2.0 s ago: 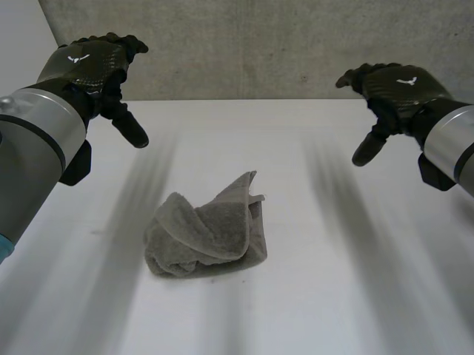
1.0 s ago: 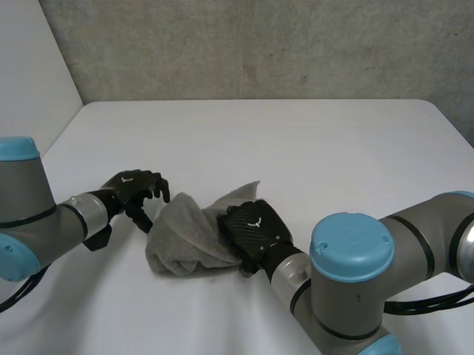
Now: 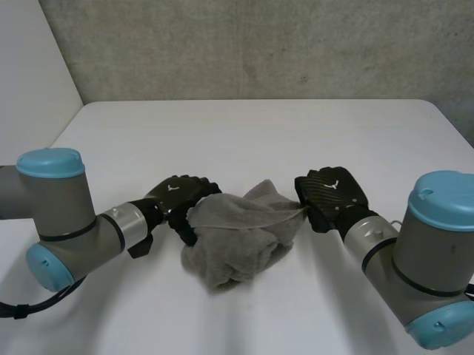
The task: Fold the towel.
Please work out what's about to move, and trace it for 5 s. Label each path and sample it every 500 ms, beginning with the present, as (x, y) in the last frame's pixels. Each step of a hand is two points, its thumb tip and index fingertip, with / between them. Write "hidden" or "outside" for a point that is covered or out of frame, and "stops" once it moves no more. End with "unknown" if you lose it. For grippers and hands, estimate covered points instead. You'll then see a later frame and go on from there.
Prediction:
gray towel: (241, 232) (237, 218) (248, 63) (248, 191) (246, 194) (244, 199) (243, 200) (243, 198) (244, 189) (236, 129) (231, 154)
left gloved robot hand: (193, 242)/(219, 194) (181, 213)/(190, 194) (139, 38)/(141, 15) (163, 237)/(175, 207) (154, 227)/(164, 197) (153, 227)/(169, 190) (172, 232)/(190, 200) (169, 219)/(180, 204) (104, 195)/(112, 181) (111, 63)/(122, 49) (129, 158)/(131, 146)
right gloved robot hand: (313, 222)/(302, 203) (315, 219)/(304, 198) (332, 33)/(320, 11) (329, 248)/(306, 222) (343, 237)/(325, 214) (351, 231)/(337, 212) (349, 233)/(335, 215) (353, 227)/(338, 209) (376, 192)/(361, 180) (361, 58)/(348, 37) (330, 177)/(307, 154)

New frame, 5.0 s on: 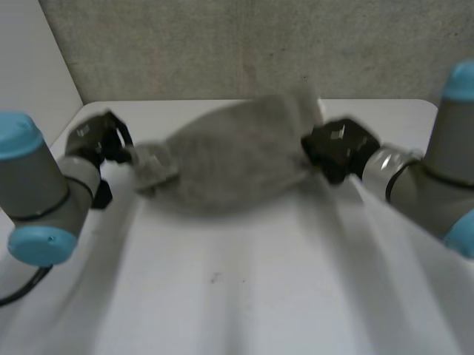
gray towel: (231, 154) (236, 183) (238, 195) (238, 179) (237, 154) (213, 147) (189, 141) (174, 138) (161, 139) (165, 139) (221, 99)
left gloved robot hand: (129, 158)/(131, 146) (124, 198)/(125, 146) (126, 239)/(141, 184) (103, 210)/(117, 172) (61, 135)/(58, 111) (68, 102)/(59, 76) (74, 70)/(59, 41) (53, 36)/(45, 18) (39, 12)/(35, 2) (58, 32)/(46, 14) (73, 58)/(59, 28)
right gloved robot hand: (330, 177)/(307, 154) (328, 229)/(306, 207) (327, 252)/(305, 230) (350, 208)/(329, 189) (387, 133)/(369, 118) (381, 104)/(364, 81) (376, 75)/(359, 43) (316, 129)/(294, 81) (252, 176)/(227, 122) (213, 163)/(193, 135) (324, 44)/(299, 18)

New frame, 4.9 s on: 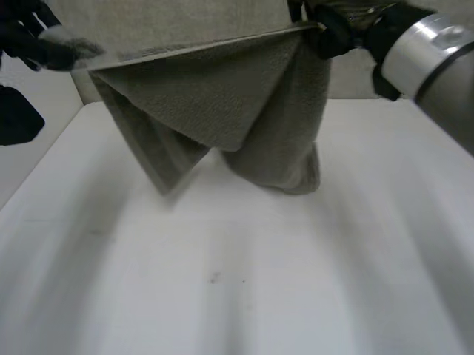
gray towel: (218, 102) (232, 89) (246, 76) (215, 133) (226, 189) (211, 186) (197, 174) (194, 165) (239, 167) (259, 208) (263, 70)
left gloved robot hand: (73, 58)/(59, 28) outside outside (96, 108)/(81, 81) (82, 141)/(73, 121) (76, 121)/(67, 100) (64, 97)/(52, 75) (55, 85)/(43, 62) (66, 120)/(55, 99) (90, 176)/(83, 157) outside
right gloved robot hand: (323, 46)/(296, 20) (329, 35)/(308, 12) (335, 25)/(319, 3) (290, 186)/(259, 157) (261, 283)/(230, 248) (312, 264)/(280, 200) (306, 245)/(286, 206) (316, 218)/(304, 199) (383, 158)/(368, 138) (411, 192)/(389, 175) outside

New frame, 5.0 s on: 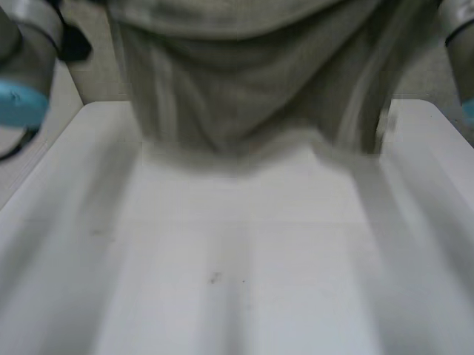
gray towel: (263, 70) (238, 151) (237, 160) (236, 169) (236, 173) (237, 171) (238, 168) (238, 165) (240, 163) (240, 165) (238, 169)
left gloved robot hand: outside (113, 160)/(107, 141) (123, 193)/(127, 158) (132, 226)/(147, 175) (155, 243)/(174, 182) (196, 237)/(204, 178) (203, 213)/(198, 163) (162, 214)/(157, 169) (148, 225)/(149, 178) (145, 226)/(149, 176) (144, 226)/(149, 172)
right gloved robot hand: outside (363, 181)/(341, 153) (359, 185)/(340, 161) (355, 189)/(340, 168) (352, 184)/(339, 166) (354, 174)/(340, 155) (355, 167)/(341, 149) (361, 164)/(347, 145) (362, 164)/(348, 146) stops

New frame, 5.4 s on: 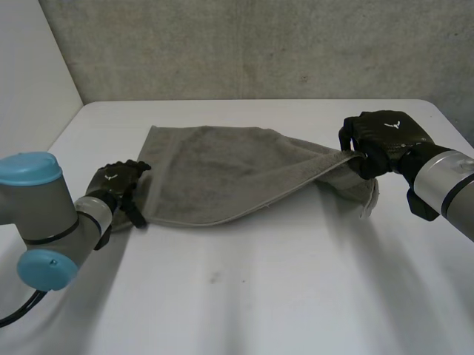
gray towel: (237, 172) (238, 171) (243, 177) (252, 214) (253, 211) (253, 207) (254, 203) (258, 206) (259, 207) (258, 207) (277, 209)
left gloved robot hand: (142, 225)/(150, 168) (136, 225)/(141, 209) (107, 212)/(116, 195) (75, 244)/(83, 229) (94, 219)/(100, 204) (112, 194)/(118, 180) (126, 173)/(131, 159) (130, 175)/(134, 127) (128, 177)/(130, 116) (137, 190)/(133, 125) (139, 197)/(134, 131)
right gloved robot hand: (360, 169)/(345, 149) (360, 170)/(345, 152) (376, 194)/(359, 176) (418, 253)/(395, 231) (400, 229)/(378, 208) (381, 206)/(361, 184) (364, 187)/(344, 165) (369, 161)/(341, 117) (377, 163)/(353, 109) (395, 229)/(379, 191) (437, 233)/(422, 208)

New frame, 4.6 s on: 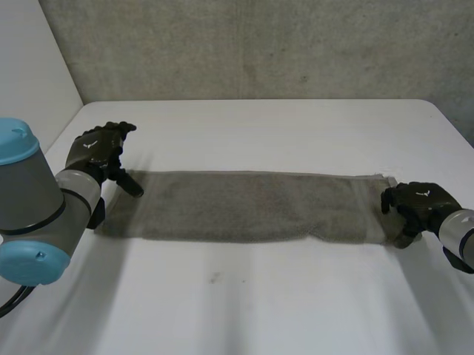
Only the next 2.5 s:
gray towel: (258, 207) (281, 210) (306, 217) (302, 219) (291, 220) (280, 220)
left gloved robot hand: (140, 194)/(135, 128) (139, 197)/(134, 132) (137, 193)/(132, 125) (148, 189)/(144, 118) (162, 185)/(160, 110) (176, 180)/(176, 102)
right gloved robot hand: (399, 245)/(385, 211) (446, 230)/(431, 207) (363, 174)/(340, 144) (353, 182)/(329, 151) (360, 205)/(338, 175) (368, 229)/(347, 200)

